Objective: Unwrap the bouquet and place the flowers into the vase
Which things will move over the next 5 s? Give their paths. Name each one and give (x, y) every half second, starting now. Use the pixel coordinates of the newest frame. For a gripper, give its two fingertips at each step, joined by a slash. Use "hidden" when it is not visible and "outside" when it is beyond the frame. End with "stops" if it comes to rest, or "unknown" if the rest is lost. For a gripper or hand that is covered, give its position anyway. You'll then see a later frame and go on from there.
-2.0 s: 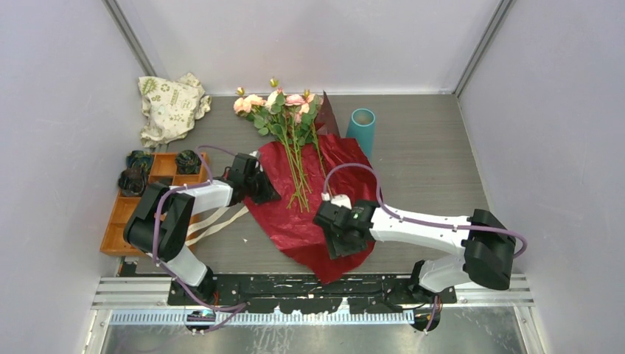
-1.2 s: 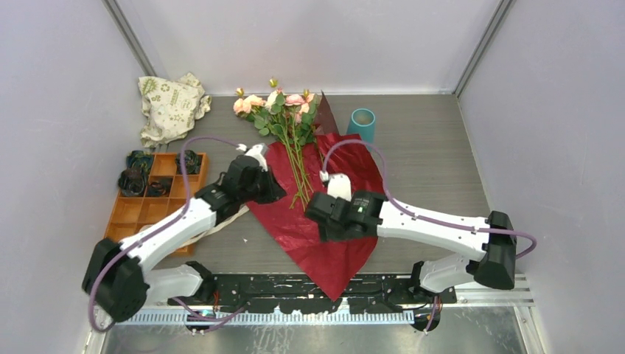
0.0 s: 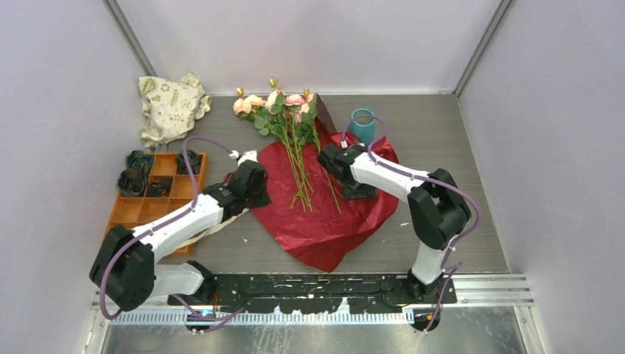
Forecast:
red wrapping paper: (318, 197) (320, 199) (319, 204) (319, 205) (321, 203) (321, 203) (311, 211) (295, 220) (305, 227) stops
tall peach rose stem: (318, 147) (318, 147) (318, 147) (318, 147) (318, 147) (318, 149) (306, 158) (293, 172) (311, 138) (331, 86) (351, 66)
large pink rose stem: (297, 145) (297, 145) (297, 145) (297, 145) (297, 145) (297, 145) (288, 151) (257, 168) stops
cream rose stem: (287, 140) (287, 140) (287, 140) (287, 140) (287, 140) (287, 140) (277, 144) (246, 159) stops
peach rose stem with bud: (269, 132) (269, 132) (269, 132) (269, 132) (269, 132) (269, 132) (262, 135) (232, 150) stops
small pink flower stem: (290, 153) (290, 153) (290, 153) (290, 153) (290, 153) (290, 153) (280, 157) (250, 167) stops
small rust flower stem: (297, 159) (297, 159) (297, 159) (297, 159) (297, 159) (297, 159) (284, 163) (254, 175) (261, 174) stops
cream ribbon: (200, 227) (200, 227) (200, 227) (200, 227) (200, 227) (200, 227) (188, 233) (178, 243) stops
robot's left gripper: (266, 198)/(267, 197) (249, 179)/(250, 178) (243, 180)/(244, 180) (243, 180)/(243, 180) (242, 182)/(243, 181) (242, 183)/(243, 183) (239, 183)/(240, 182) (235, 184)/(236, 183) (236, 186)/(237, 186) (238, 183)/(239, 183) (243, 183)/(244, 182)
robot's right gripper: (359, 199)/(374, 197) (330, 165)/(345, 164) (298, 162)/(311, 158) (321, 152)/(334, 149) (314, 151)/(327, 149) (318, 152)/(320, 152) (306, 162)/(307, 162) (290, 181)/(292, 181) (304, 144)/(306, 144) (333, 93)/(335, 93) (362, 47)/(365, 47)

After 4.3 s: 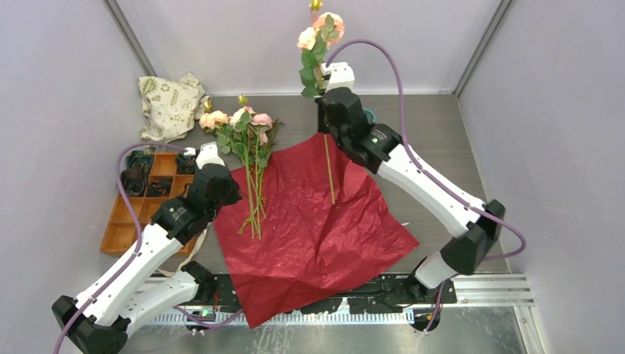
tall peach rose stem: (324, 93) (344, 72) (364, 52) (376, 44) (376, 67) (377, 79) (373, 79) (366, 76) stops
robot's left gripper: (236, 185)/(237, 185) (241, 182)/(242, 182) (245, 183)/(247, 183) (247, 183)/(249, 182) (249, 182)/(251, 182) (261, 186)/(264, 185) (270, 168)/(275, 167) (269, 163)/(273, 161) (258, 151)/(265, 149) (253, 151)/(260, 149) (258, 151)/(259, 151)
robot's right gripper: (323, 110)/(324, 110) (353, 53)/(355, 53) (386, 41)/(388, 41) (383, 36)/(385, 36) (369, 93)/(371, 93) (367, 107)/(382, 109) (364, 118)/(388, 122) (384, 129)/(406, 136) (385, 148)/(405, 154) (383, 156)/(403, 160) (382, 160)/(403, 165)

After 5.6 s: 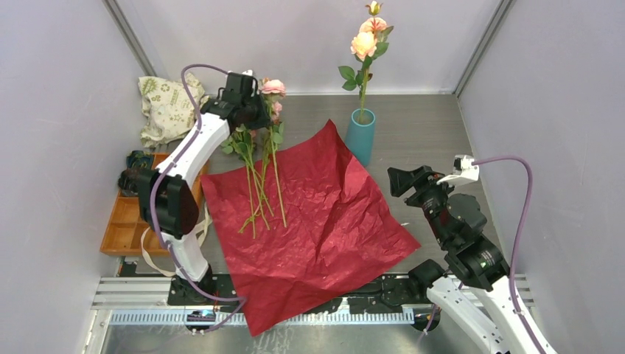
large pink rose stem: (273, 145) (314, 103) (334, 57) (364, 25) (364, 34) (365, 57) (365, 81) (365, 104) (379, 107) (392, 108) (391, 110)
robot's left gripper: (272, 124)/(272, 124) (314, 112)/(315, 113) (331, 36)/(332, 37) (358, 7)/(359, 8) (364, 15)/(366, 16) (364, 43)/(366, 43) (359, 80)/(366, 83) (346, 90)/(355, 93) (330, 106)/(339, 108) (297, 108)/(307, 110) (219, 115)/(228, 114)
robot's right gripper: (389, 168)/(409, 173) (400, 174)/(420, 179) (408, 181)/(427, 186) (406, 180)/(426, 185) (404, 178)/(425, 183) (401, 178)/(422, 183) (401, 180)/(421, 185) (404, 184)/(425, 190) (405, 184)/(426, 190) (405, 178)/(426, 184) (368, 137)/(388, 140)

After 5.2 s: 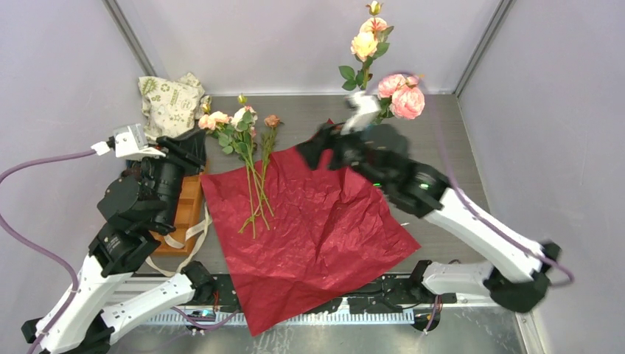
red wrapping paper: (308, 225) (308, 225) (308, 225) (308, 227) (310, 233) (312, 240) stops
cream rose stem: (248, 160) (248, 160) (248, 160) (254, 163) (278, 175) (307, 190) (306, 190) (305, 190) (305, 190) (304, 189) (305, 180)
peach rose stem with bud: (235, 153) (235, 153) (235, 153) (242, 158) (256, 164) (271, 170) stops
small pink flower stem: (254, 167) (254, 167) (254, 167) (258, 169) (265, 175) (271, 183) stops
small rust flower stem: (261, 174) (261, 174) (261, 174) (266, 177) (275, 182) (283, 187) stops
robot's left gripper: (195, 131)/(205, 128) (170, 148)/(179, 144) (167, 154)/(177, 150) (169, 155)/(180, 151) (181, 153)/(192, 150) (195, 151)/(205, 149) (188, 153)/(199, 150) (187, 154)/(198, 151) stops
robot's right gripper: (297, 147)/(321, 140) (246, 187)/(268, 178) (249, 194)/(266, 189) (263, 189)/(263, 189) (295, 193)/(295, 193) (311, 203)/(326, 198) (307, 178)/(316, 176) (305, 182)/(316, 180) (304, 181)/(315, 178) (293, 177)/(304, 175) (302, 174)/(302, 174)

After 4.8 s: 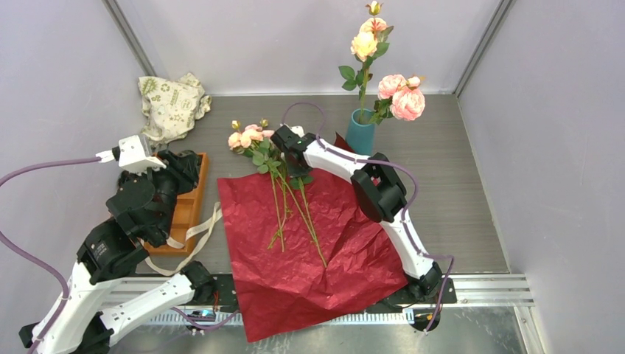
cream rose stem: (304, 189) (307, 161) (345, 87) (340, 57) (355, 37) (359, 49) (361, 66) (360, 82) (360, 92) (358, 86) (356, 85)
robot's left gripper: (183, 156)/(195, 153) (183, 156)/(195, 152) (190, 155)/(201, 152) (197, 153)/(210, 151) (199, 154)/(212, 151) (199, 153)/(213, 151) (200, 153)/(213, 151) (201, 154)/(214, 151) (206, 152)/(219, 150) (217, 152)/(231, 150) (233, 152)/(261, 150)
robot's right gripper: (299, 176)/(300, 175) (301, 144)/(302, 144) (339, 77)/(340, 77) (339, 28)/(340, 28) (358, 9)/(359, 9) (360, 29)/(360, 29) (360, 59)/(360, 59) (357, 80)/(358, 80) (350, 96)/(368, 95) (355, 103)/(380, 102) (370, 99)/(397, 99)

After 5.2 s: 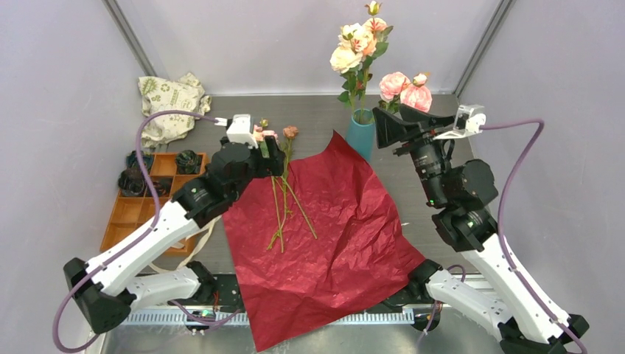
peach rose stem with bud: (270, 172) (270, 172) (270, 172) (270, 171) (269, 165) (268, 152) (268, 128) (285, 146) (290, 177) (284, 190) (281, 188)
robot's left gripper: (255, 153)/(283, 152) (267, 147)/(286, 140) (263, 163)/(273, 154) (260, 168)/(268, 160) (265, 160)/(265, 160) (256, 140)/(256, 140) (256, 112)/(256, 112) (283, 106)/(284, 106) (304, 169)/(304, 169) (284, 163)/(284, 163) (289, 171)/(289, 171)
robot's right gripper: (374, 106)/(397, 103) (366, 131)/(386, 127) (364, 143)/(385, 140) (364, 145)/(385, 142) (362, 145)/(383, 142) (362, 145)/(383, 143) (365, 147)/(386, 145) (377, 150)/(397, 148) (361, 150)/(381, 150) (322, 170)/(332, 176) (316, 156)/(315, 165)

